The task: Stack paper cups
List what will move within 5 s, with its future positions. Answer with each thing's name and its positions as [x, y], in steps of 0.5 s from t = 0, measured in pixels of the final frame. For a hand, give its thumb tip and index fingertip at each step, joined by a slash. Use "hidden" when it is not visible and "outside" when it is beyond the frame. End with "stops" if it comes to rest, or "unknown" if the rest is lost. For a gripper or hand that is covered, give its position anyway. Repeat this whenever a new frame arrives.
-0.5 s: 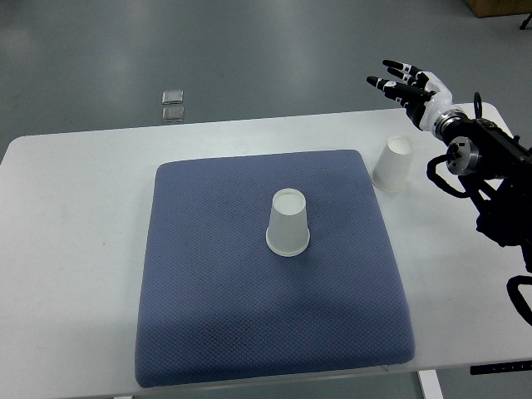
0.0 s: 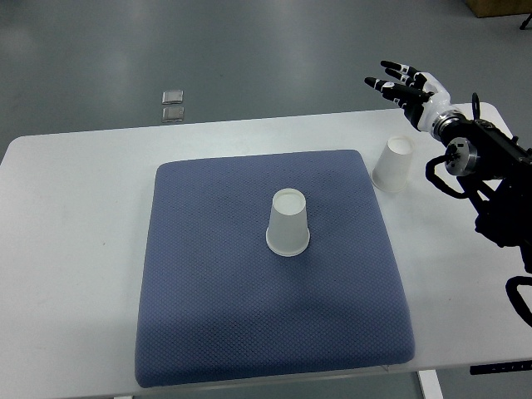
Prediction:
black and white robot hand: [366, 81]/[382, 63] [366, 76]/[382, 58] [366, 71]/[382, 53] [364, 67]/[380, 49] [361, 64]/[376, 45] [360, 70]/[374, 49] [361, 110]/[367, 77] [377, 150]/[371, 117] [390, 163]/[376, 132] [402, 165]/[386, 135] [404, 165]/[387, 135]

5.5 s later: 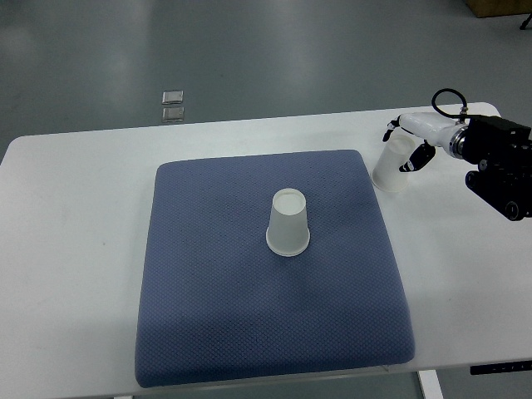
white paper cup: [393, 165] [392, 145] [377, 126] [313, 124] [288, 162] [287, 174] [289, 182] [292, 186] [296, 189] [295, 194] [289, 219]
black and white robot hand: [400, 170]/[384, 140] [398, 147]/[385, 120] [385, 127]/[370, 100] [328, 123]/[301, 94] [305, 159]/[271, 133] [302, 172]/[269, 149] [303, 180]/[270, 157] [306, 184]/[273, 162] [309, 188]/[277, 167] [316, 192]/[278, 172] [319, 193]/[278, 166]

